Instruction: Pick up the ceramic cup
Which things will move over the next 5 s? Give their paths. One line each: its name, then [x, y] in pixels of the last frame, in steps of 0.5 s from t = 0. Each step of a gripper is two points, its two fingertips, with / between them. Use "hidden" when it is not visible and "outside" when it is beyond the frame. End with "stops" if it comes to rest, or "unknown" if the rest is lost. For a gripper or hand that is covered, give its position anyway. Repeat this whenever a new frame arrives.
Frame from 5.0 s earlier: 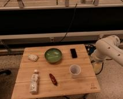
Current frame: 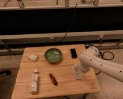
translucent white cup: [77, 71] [78, 71] [78, 71] [78, 71] [78, 70] [78, 70] [78, 70] [78, 69] stops
robot's right gripper: [80, 74]/[80, 73] [81, 74]/[80, 73] [81, 73]/[81, 73] [81, 73]/[81, 72] [82, 73]/[81, 72] [82, 72]/[81, 72] [82, 72]/[82, 72] [83, 72]/[82, 71] stops

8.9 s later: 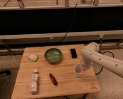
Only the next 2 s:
robot's right gripper: [84, 71]/[83, 71] [85, 71]/[84, 71] [85, 71]/[84, 71] [84, 70]/[83, 70] [84, 68]/[83, 68]

